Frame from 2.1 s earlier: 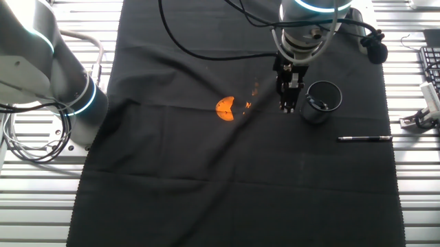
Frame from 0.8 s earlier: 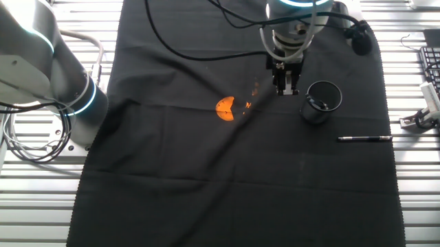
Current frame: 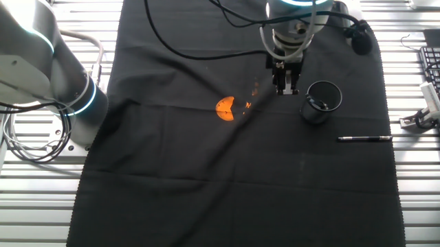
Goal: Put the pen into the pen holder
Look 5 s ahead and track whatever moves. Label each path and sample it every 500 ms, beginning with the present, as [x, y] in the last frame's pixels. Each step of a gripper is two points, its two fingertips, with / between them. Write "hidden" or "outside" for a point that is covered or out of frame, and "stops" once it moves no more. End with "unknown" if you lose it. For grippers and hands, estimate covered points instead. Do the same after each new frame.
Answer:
gripper: [281, 92]/[281, 92] [281, 91]/[281, 91] [281, 91]/[281, 91] [280, 91]/[280, 91] [280, 91]/[280, 91] [281, 91]/[281, 91] [288, 98]/[288, 98] [310, 107]/[310, 107] [331, 112]/[331, 112] [341, 115]/[341, 115] [346, 122]/[346, 122]

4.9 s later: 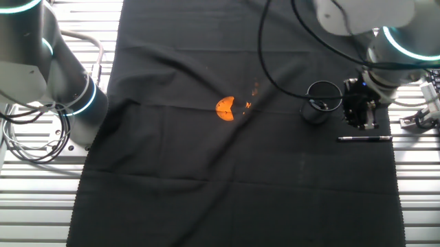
gripper: [345, 121]/[345, 121] [349, 124]/[349, 124] [347, 127]/[347, 127] [347, 127]/[347, 127] [348, 128]/[348, 128] [348, 128]/[348, 128] [347, 127]/[347, 127] [348, 127]/[348, 127] [348, 127]/[348, 127] [355, 126]/[355, 126] [365, 130]/[365, 130]

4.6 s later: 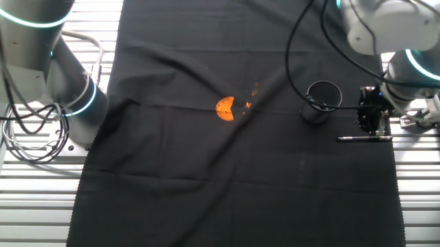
gripper: [357, 126]/[357, 126] [366, 131]/[366, 131] [379, 132]/[379, 132] [380, 132]/[380, 132] [381, 134]/[381, 134] [382, 133]/[382, 133] [381, 135]/[381, 135] [377, 136]/[377, 136] [371, 137]/[371, 137] [366, 138]/[366, 138] [365, 137]/[365, 137]

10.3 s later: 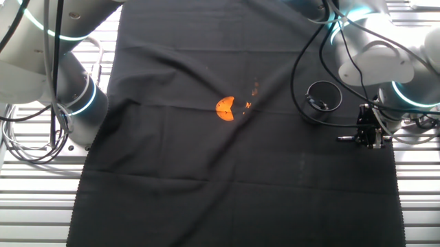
black and silver pen: [365, 138] [365, 137] [368, 135] [372, 133] [373, 132] [372, 131] [368, 126] [364, 124] [359, 121] [353, 119] [351, 119]
gripper: [358, 137]/[359, 139] [359, 137]/[359, 139] [361, 134]/[362, 136] [364, 133]/[365, 135] [365, 132]/[366, 134] [364, 130]/[365, 133] [360, 125]/[360, 127] [355, 122]/[355, 125] [349, 119]/[349, 121] [344, 118]/[344, 121] [342, 119]/[342, 121]

